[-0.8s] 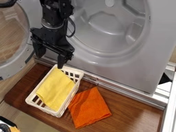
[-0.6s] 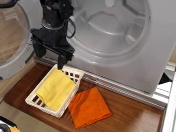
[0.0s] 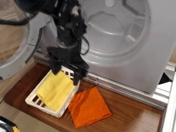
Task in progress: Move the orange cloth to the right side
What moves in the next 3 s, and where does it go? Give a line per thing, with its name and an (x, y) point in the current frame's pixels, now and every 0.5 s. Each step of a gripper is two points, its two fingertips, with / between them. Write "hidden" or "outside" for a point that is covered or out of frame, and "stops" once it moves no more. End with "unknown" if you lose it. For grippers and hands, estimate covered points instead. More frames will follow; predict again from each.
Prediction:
orange cloth: (88, 107) (88, 107) (88, 107) (88, 107) (92, 107) (106, 111) (120, 115)
white plastic basket: (55, 91) (55, 91) (55, 91) (55, 91) (57, 91) (59, 91) (60, 91)
yellow cloth: (56, 89) (56, 89) (56, 89) (56, 89) (58, 89) (60, 90) (60, 90)
black robot gripper: (55, 74)/(75, 85) (72, 94)/(91, 105) (80, 102)/(98, 113) (83, 108)/(100, 118) (87, 107)/(104, 116) (102, 112)/(121, 122) (117, 116)/(135, 127)

